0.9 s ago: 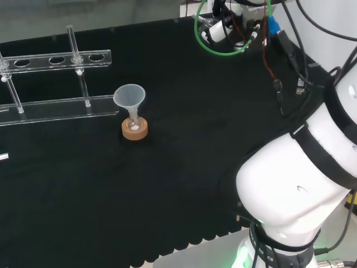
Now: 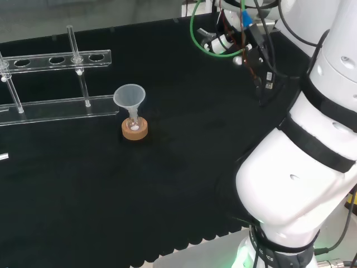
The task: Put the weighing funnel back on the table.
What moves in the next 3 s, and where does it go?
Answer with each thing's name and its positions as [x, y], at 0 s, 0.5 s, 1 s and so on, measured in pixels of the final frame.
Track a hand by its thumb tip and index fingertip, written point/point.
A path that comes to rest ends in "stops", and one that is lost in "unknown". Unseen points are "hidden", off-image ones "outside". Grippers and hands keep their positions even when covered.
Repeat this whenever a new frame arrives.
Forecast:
clear glass weighing funnel: [213, 37] [228, 40] [235, 73] [233, 94] [229, 96] [226, 97] [226, 97]
white five-fingered robot hand: [205, 45]/[211, 34] [222, 48]/[227, 37] [226, 78]/[233, 66] [221, 95]/[231, 78] [216, 93]/[229, 68] [209, 88]/[223, 56] [193, 75]/[203, 37]

